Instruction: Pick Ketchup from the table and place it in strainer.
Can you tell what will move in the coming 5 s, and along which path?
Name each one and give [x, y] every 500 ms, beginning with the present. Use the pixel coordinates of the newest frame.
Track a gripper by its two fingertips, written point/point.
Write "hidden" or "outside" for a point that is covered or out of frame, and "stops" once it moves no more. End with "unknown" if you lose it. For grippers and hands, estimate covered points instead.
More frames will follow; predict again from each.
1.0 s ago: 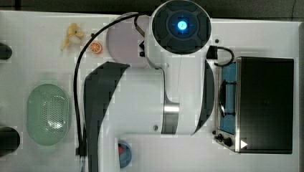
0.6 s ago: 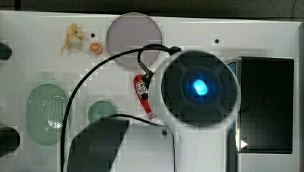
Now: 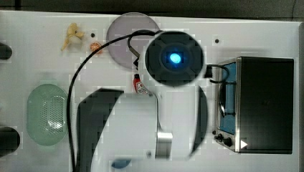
red ketchup bottle: [144, 95] hidden hidden hidden [144, 95] hidden hidden hidden [123, 97] [73, 112] hidden
gripper: [170, 92]/[146, 72] [164, 93]/[141, 85] [156, 84]/[134, 84] [155, 92]/[135, 96] [157, 94]/[138, 97] [156, 92]/[138, 95] [153, 93]/[139, 95] [152, 90]/[136, 93] [130, 93]/[110, 95] [76, 112]/[57, 113] [43, 125]/[24, 124]

